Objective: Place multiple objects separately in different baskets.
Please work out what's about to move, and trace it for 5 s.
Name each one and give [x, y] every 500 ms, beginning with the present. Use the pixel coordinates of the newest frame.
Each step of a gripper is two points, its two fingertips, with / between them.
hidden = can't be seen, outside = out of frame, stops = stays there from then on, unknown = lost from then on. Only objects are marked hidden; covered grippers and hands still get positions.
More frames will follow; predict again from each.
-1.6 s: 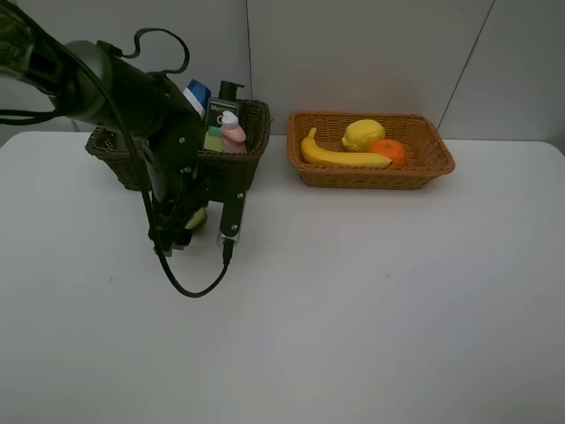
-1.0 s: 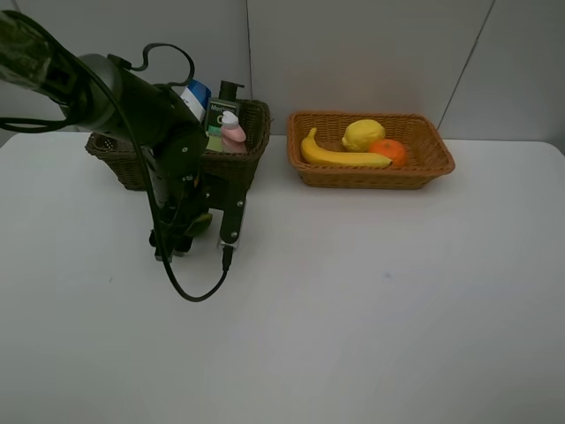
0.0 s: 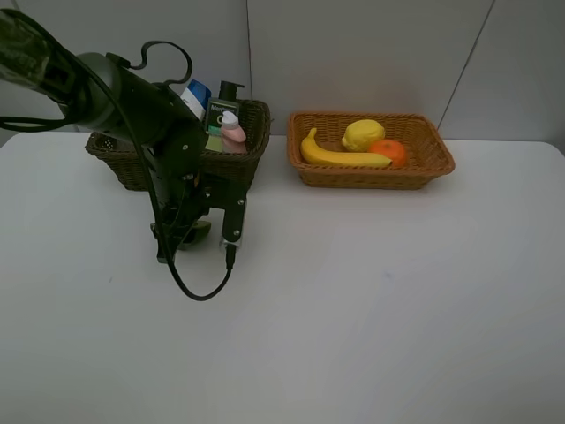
halved avocado: [185, 233] [180, 239] [175, 245] [195, 226] [255, 162] [312, 107] [337, 95] [333, 111] [329, 126] [328, 130] [328, 132]
black robot gripper: [167, 261]/[181, 231] [174, 264]/[178, 234] [181, 266]/[175, 238] [215, 241]/[198, 218] [276, 180]/[255, 157] [326, 137]/[306, 111] [347, 137]/[330, 107] [346, 150]/[329, 119] [344, 163]/[329, 131] [344, 166]/[328, 133] [345, 165]/[333, 132]

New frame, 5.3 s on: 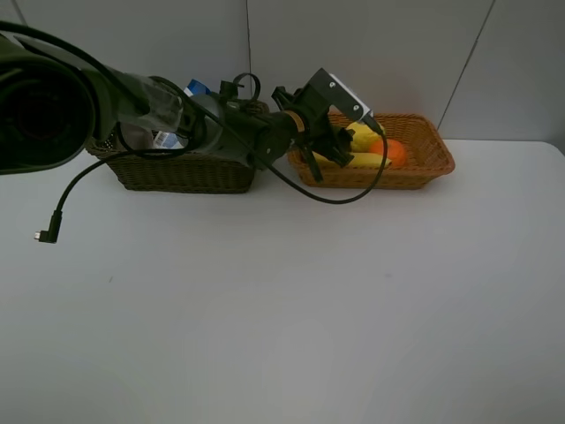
black robot gripper: [347, 164]/[339, 131] [348, 164]/[343, 131] [346, 154]/[345, 122] [331, 139]/[334, 107] [278, 126]/[289, 90] [159, 172]/[143, 124] [89, 208]/[41, 150] outside outside outside outside

